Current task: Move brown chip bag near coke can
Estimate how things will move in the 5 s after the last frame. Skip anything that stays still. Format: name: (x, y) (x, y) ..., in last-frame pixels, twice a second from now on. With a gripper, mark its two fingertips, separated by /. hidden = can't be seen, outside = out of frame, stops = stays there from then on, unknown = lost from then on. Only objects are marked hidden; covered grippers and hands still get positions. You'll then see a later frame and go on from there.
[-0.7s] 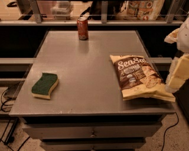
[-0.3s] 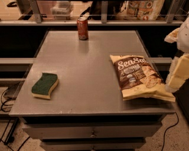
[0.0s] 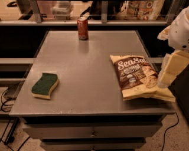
brown chip bag: (139, 78) (139, 78) (139, 77) (139, 76) (139, 75) (137, 70) (136, 64) (127, 54) (119, 42) (114, 38) (111, 38)
robot gripper: (161, 86)/(158, 37) (153, 89)/(150, 46) (148, 88)/(146, 55) (146, 87)/(146, 65) (144, 85)/(145, 74) (142, 73)/(142, 66) (140, 61)/(139, 58) (131, 49)/(130, 46) (122, 35)/(121, 32) (115, 33)/(114, 30) (112, 35)/(111, 32)

